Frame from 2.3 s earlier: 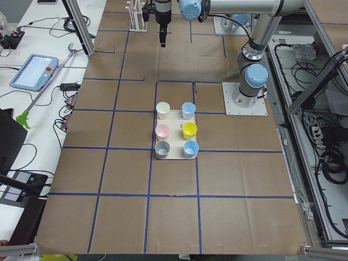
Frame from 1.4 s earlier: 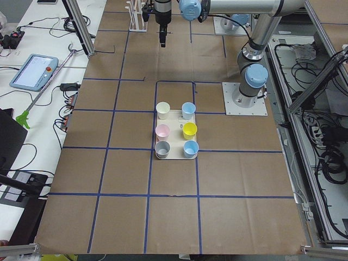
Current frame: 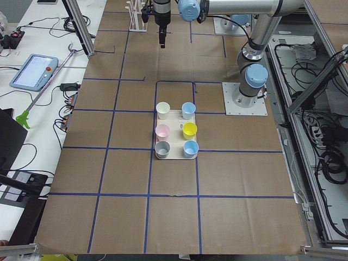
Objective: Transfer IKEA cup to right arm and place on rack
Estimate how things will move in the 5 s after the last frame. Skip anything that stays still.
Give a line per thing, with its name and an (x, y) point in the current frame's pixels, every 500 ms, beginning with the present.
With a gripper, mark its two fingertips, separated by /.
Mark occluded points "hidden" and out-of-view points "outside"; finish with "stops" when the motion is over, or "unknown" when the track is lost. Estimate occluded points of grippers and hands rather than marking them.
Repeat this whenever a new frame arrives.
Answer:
robot's left gripper: (163, 48)/(164, 37) (163, 48)/(164, 37) (163, 49)/(164, 38) (163, 49)/(164, 38) (163, 49)/(164, 38) (163, 49)/(164, 38) (159, 60)/(160, 48) (158, 75)/(159, 63) (163, 92)/(163, 79) (168, 102)/(168, 89) (168, 107)/(167, 94)
robot's right gripper: outside outside outside outside outside outside outside outside outside (178, 2)/outside (173, 1)/outside

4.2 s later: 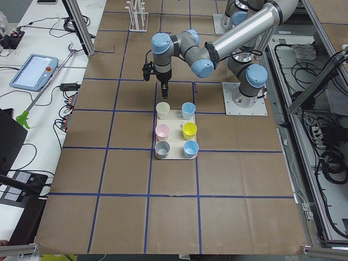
cream cup: (163, 110) (163, 110) (163, 110) (163, 110) (164, 111) (163, 108) (155, 95) (144, 76) (130, 50) (131, 38) (136, 29)
robot's left gripper: (166, 98)/(166, 85) (169, 104)/(168, 92) (166, 109)/(166, 96) (165, 111)/(165, 99) (165, 109)/(165, 103) (163, 105)/(163, 104) (157, 92)/(157, 92) (146, 71)/(146, 70) (132, 47)/(132, 46) (129, 29)/(130, 28) (141, 24)/(141, 24)
robot's right gripper: (179, 0)/outside (175, 2)/outside (170, 1)/outside (167, 6)/(167, 6) (163, 5)/(167, 7) (160, 4)/(167, 10) outside/(165, 10) (161, 1)/(167, 12) stops

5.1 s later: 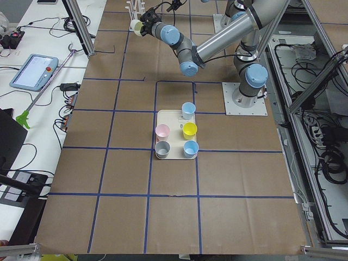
cream cup: (137, 27) (148, 22) (158, 17) (162, 15) stops
robot's left gripper: (144, 24)/(144, 24) (156, 22)/(156, 22) (165, 14)/(166, 14) (171, 13)/(171, 13) (171, 13)/(171, 13) (171, 13)/(171, 13) (171, 13)/(171, 13) (171, 13)/(171, 13) (170, 14)/(170, 13) (170, 13)/(170, 13) (166, 15)/(170, 12)
robot's right gripper: outside/(167, 11) outside/(167, 11) (161, 2)/(166, 13) (159, 5)/(165, 16) (157, 3)/(163, 14) (158, 6)/(165, 17) (159, 8)/(166, 19) (159, 9)/(166, 20) (158, 11)/(163, 18) stops

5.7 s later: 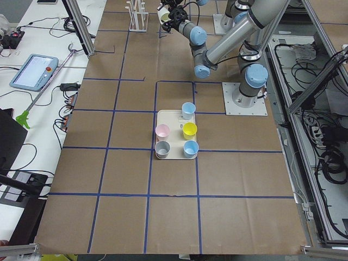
cream cup: (164, 15) (162, 14) hidden hidden hidden hidden hidden (125, 1) (126, 5) (128, 10) (128, 12)
robot's left gripper: (163, 21)/(173, 11) (160, 28)/(170, 16) (146, 42)/(152, 28) (143, 50)/(145, 37) (153, 48)/(154, 37) (164, 45)/(164, 34) (168, 51)/(169, 41) (180, 78)/(180, 66) (188, 100)/(188, 87) (186, 102)/(185, 89) (185, 106)/(185, 94)
robot's right gripper: (159, 11)/(163, 18) (157, 9)/(161, 17) outside/(152, 6) outside outside outside outside outside (122, 1)/outside stops

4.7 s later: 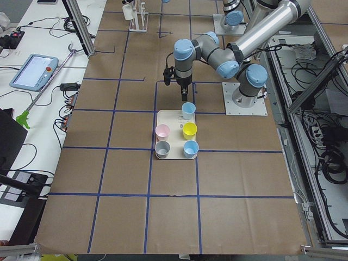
light blue cup: (188, 110) (188, 111) (188, 111) (188, 111) (184, 109) (180, 108) (165, 93) (147, 74) (125, 44) (132, 32) (140, 20)
robot's left gripper: (184, 102)/(184, 89) (187, 107)/(187, 95) (190, 110)/(190, 98) (190, 109)/(190, 102) (189, 106)/(189, 106) (178, 99)/(178, 99) (162, 80)/(162, 80) (141, 62)/(142, 62) (127, 36)/(127, 35) (131, 25)/(132, 25) (146, 18)/(147, 18)
robot's right gripper: (124, 2)/outside (123, 1)/outside outside outside outside outside outside/(154, 1) stops

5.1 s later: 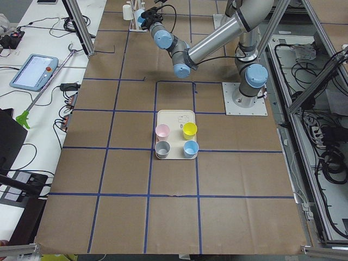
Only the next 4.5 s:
light blue cup: (141, 18) (148, 16) (150, 15) stops
robot's left gripper: (149, 17)/(149, 17) (156, 15)/(156, 15) stops
robot's right gripper: outside/(155, 2) outside/(155, 3) outside/(158, 8) (154, 0)/(161, 12) (154, 2)/(161, 13) (150, 3)/(158, 15) (148, 6)/(156, 17) (146, 8)/(154, 19) stops

